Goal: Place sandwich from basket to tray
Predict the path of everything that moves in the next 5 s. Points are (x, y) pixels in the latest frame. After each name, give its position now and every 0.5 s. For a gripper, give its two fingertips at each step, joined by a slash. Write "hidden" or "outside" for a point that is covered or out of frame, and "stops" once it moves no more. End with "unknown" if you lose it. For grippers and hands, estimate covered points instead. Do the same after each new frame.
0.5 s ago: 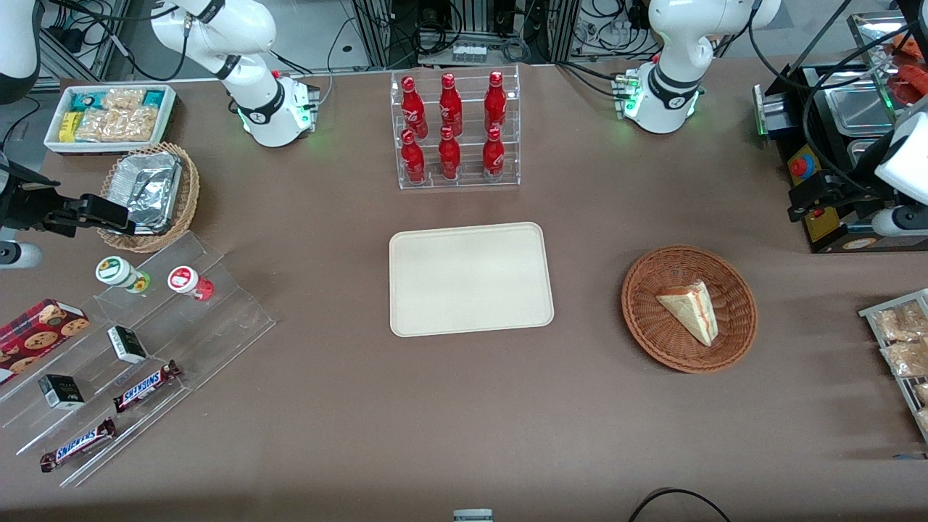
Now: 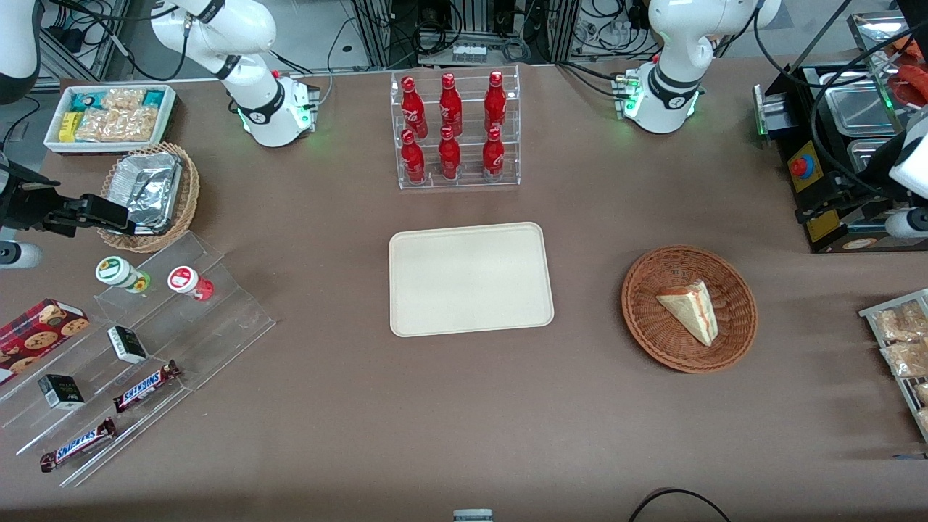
wrapped triangular sandwich: (692, 310) (692, 310) (692, 310) (692, 310) (692, 310) (692, 310) (693, 311) (693, 310) (646, 287) (550, 273) (489, 267)
gripper: (800, 219)/(860, 215) (765, 265)/(818, 260) (723, 302)/(764, 285) (689, 306)/(722, 284) (685, 302)/(717, 281) (680, 306)/(712, 285) (685, 305)/(701, 295) (702, 299)/(710, 294) (644, 263)/(652, 261) (543, 247)/(551, 247) (483, 251)/(489, 250)

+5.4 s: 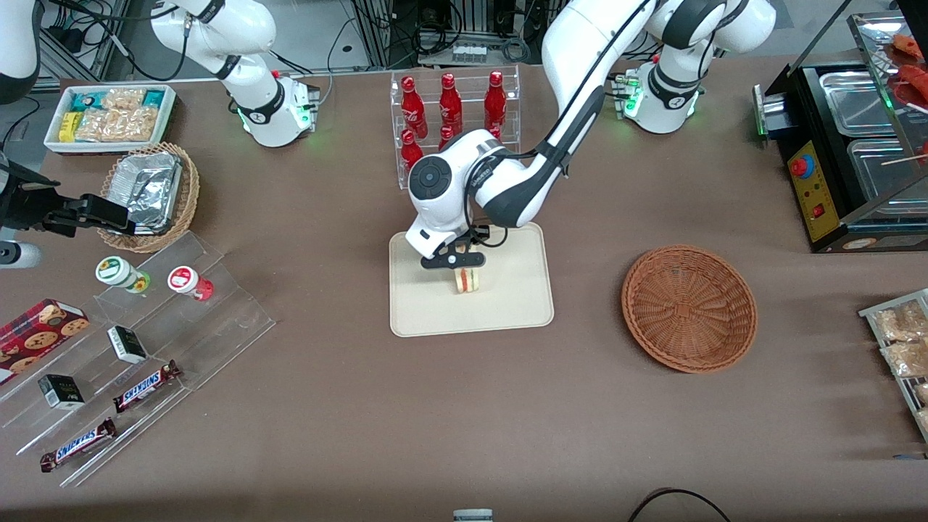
gripper: (462, 248)/(468, 247) (467, 250)/(473, 249) (462, 250)/(480, 249) (453, 256)/(493, 252) (520, 250)/(567, 237) (639, 238)/(695, 228) (751, 218)/(811, 212) (773, 199)/(833, 194) (774, 212)/(835, 211) (777, 220)/(840, 220) unknown

